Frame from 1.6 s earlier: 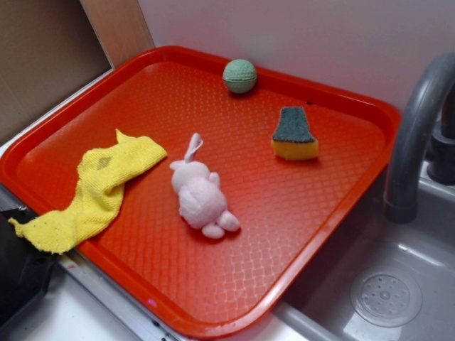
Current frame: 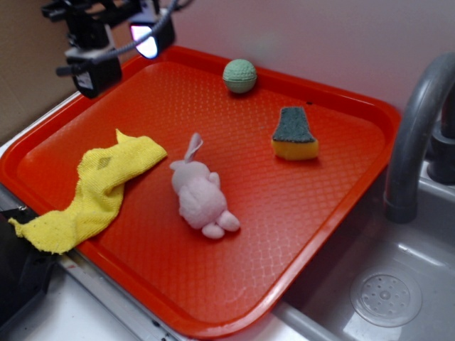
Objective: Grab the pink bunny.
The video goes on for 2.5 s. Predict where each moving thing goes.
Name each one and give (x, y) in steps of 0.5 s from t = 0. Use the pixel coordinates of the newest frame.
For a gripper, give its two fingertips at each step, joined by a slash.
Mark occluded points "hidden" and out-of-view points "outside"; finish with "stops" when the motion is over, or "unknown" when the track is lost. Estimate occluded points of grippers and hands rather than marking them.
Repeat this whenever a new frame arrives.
pink plush bunny: (201, 196) (199, 199) (198, 201) (190, 180) (178, 143) (168, 114)
robot's right gripper: (163, 43)/(124, 74) (209, 100)/(148, 121) (225, 160)/(162, 174) (244, 187)/(188, 205) (228, 193)/(192, 210) (177, 71)/(155, 94)

